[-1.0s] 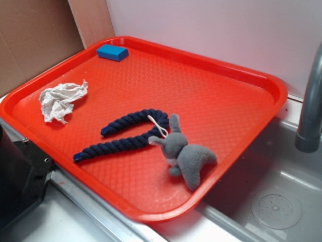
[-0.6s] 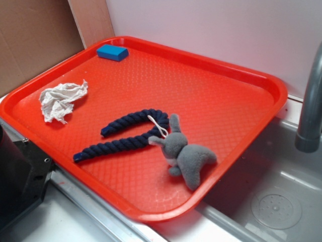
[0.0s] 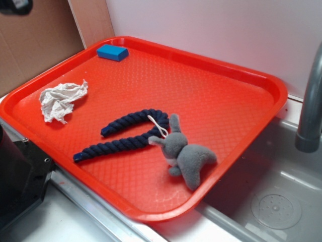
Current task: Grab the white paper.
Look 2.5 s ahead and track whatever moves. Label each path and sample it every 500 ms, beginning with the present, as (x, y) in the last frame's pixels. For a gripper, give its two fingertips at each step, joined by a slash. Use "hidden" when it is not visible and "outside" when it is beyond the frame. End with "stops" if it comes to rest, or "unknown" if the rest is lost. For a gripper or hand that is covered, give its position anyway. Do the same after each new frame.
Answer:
crumpled white paper: (61, 100) (61, 100) (63, 99) (67, 96) (65, 94) (62, 69)
robot's right gripper: outside/(21, 11) outside/(31, 60) (22, 81)/(55, 85) (55, 97)/(81, 100) (66, 94)/(79, 95) (63, 68)/(73, 71)

